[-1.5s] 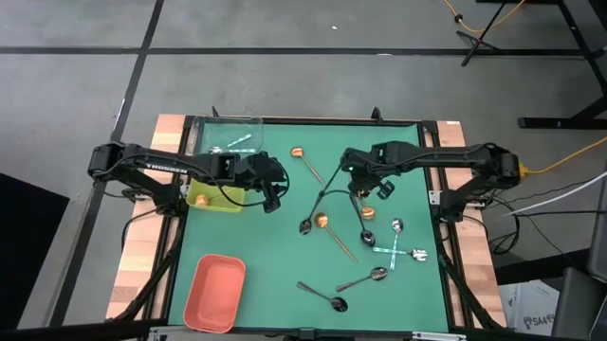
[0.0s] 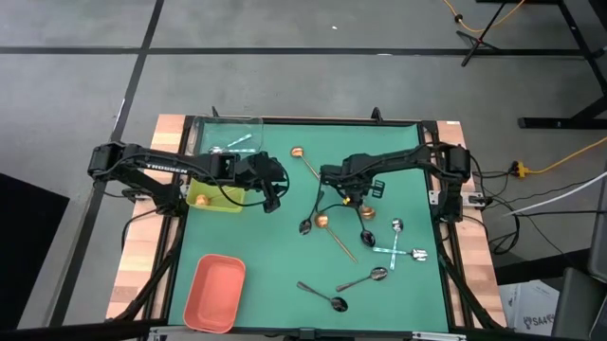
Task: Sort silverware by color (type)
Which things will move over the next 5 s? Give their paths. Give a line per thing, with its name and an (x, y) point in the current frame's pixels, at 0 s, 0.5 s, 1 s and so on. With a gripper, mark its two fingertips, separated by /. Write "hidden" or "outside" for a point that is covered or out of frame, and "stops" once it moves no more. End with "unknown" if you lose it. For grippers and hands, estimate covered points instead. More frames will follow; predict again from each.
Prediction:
gold spoon: (360, 198) (360, 195) (360, 192) (360, 190) (360, 190) (360, 190) (360, 190) (359, 189) (357, 188) (351, 185) (344, 185)

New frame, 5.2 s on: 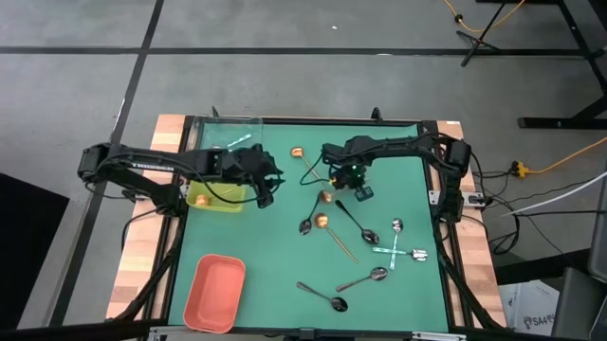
gold spoon: (341, 186) (323, 188) (321, 190) (323, 191) (323, 191) (323, 191) (323, 191) (323, 191) (323, 191) (322, 189) (317, 181)
robot's left gripper: (283, 174)/(285, 181) (268, 171)/(270, 178) (269, 180)/(271, 187) (292, 188)/(293, 195) (315, 185)/(317, 192) (324, 189)/(326, 195) (314, 191)/(316, 196) (313, 193)/(315, 199) (312, 194)/(314, 198) (312, 194)/(312, 195) (310, 188)/(310, 188)
robot's right gripper: (351, 187)/(351, 187) (332, 188)/(332, 188) (326, 189)/(326, 189) (331, 184)/(331, 184) (341, 167)/(341, 166) (347, 161)/(347, 161) (346, 160)/(346, 160) (346, 160)/(346, 160) (345, 162)/(345, 162) (349, 162)/(349, 162) (362, 160)/(362, 160)

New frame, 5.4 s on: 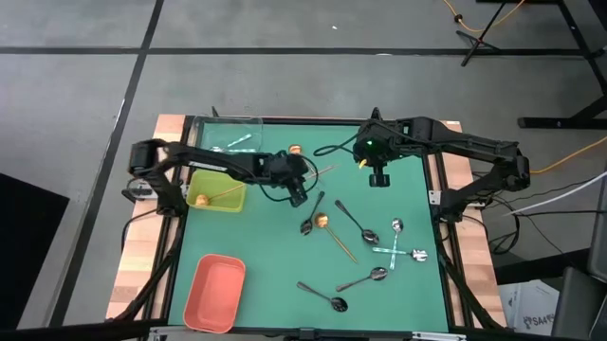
gold spoon: (312, 175) (279, 173) (246, 171) (233, 181) (225, 185) (223, 189) stops
robot's left gripper: (304, 180)/(304, 180) (261, 173)/(261, 173) (228, 182)/(228, 182) (217, 190)/(217, 190) (211, 193)/(211, 193) (212, 195)/(213, 196) (212, 198)/(213, 199) (213, 197)/(215, 200) (214, 197)/(216, 200) (223, 198)/(225, 202) (236, 198)/(238, 201)

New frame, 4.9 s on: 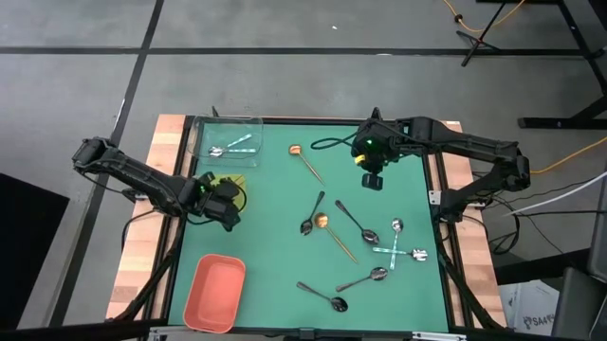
black spoon: (357, 224) (357, 224) (357, 224) (357, 224) (357, 224) (357, 224) (357, 224) (354, 221) (351, 217) (345, 212) (327, 200)
robot's left gripper: (232, 197)/(234, 200) (248, 200)/(249, 203) (248, 200)/(250, 204) (248, 200)/(250, 204) (249, 200)/(250, 204) (249, 200)/(251, 204) (249, 200)/(251, 204) (250, 199)/(251, 202) (251, 199)/(253, 203) (252, 199)/(253, 203) (261, 200)/(263, 204)
robot's right gripper: (359, 166)/(359, 162) (352, 182)/(354, 177) (360, 207)/(362, 203) (353, 223)/(355, 218) (352, 218)/(355, 214) (353, 223)/(355, 219) (354, 222)/(356, 219) (354, 219)/(354, 219) (353, 219)/(353, 219) (336, 214)/(336, 214) (318, 198)/(318, 198)

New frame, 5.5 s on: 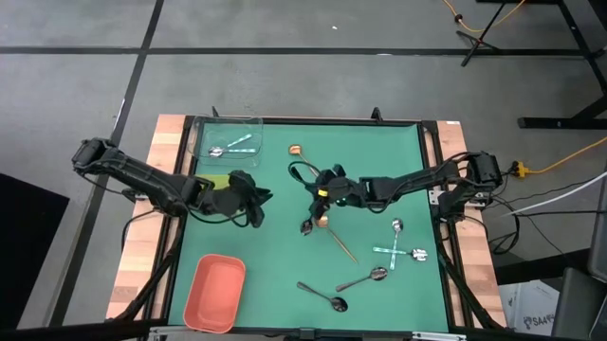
robot's left gripper: (271, 191)/(273, 195) (279, 176)/(282, 179) (282, 174)/(284, 176) (294, 179)/(296, 181) (294, 173)/(296, 175) (295, 178)/(297, 181) (294, 180)/(296, 182) (291, 177)/(294, 179) (293, 177)/(295, 179) (292, 174)/(295, 176) (291, 170)/(293, 172)

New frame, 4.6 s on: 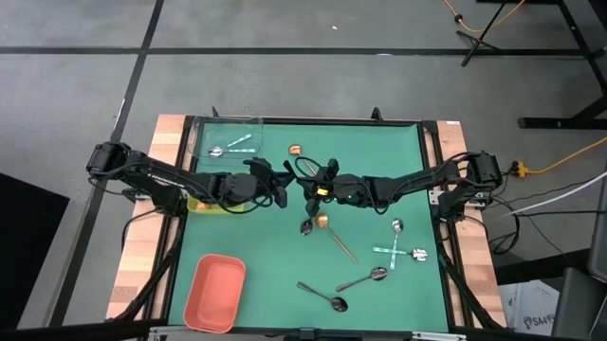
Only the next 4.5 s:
black spoon: (303, 185) (303, 184) (303, 184) (303, 184) (300, 184) (278, 210) (244, 254) (229, 270) (219, 279) (212, 285)
robot's left gripper: (292, 174)/(295, 176) (291, 169)/(293, 170) (291, 164)/(293, 166) (292, 165)/(293, 165) (292, 166)/(292, 166) (285, 175)/(285, 175) (251, 222)/(251, 222) (233, 250)/(233, 250) (228, 264)/(228, 265) (229, 266)/(229, 267)
robot's right gripper: (298, 180)/(298, 180) (298, 180)/(298, 180) (299, 180)/(299, 180) (299, 180)/(299, 180) (298, 182)/(299, 179) (297, 188)/(300, 183) (300, 193)/(301, 188) stops

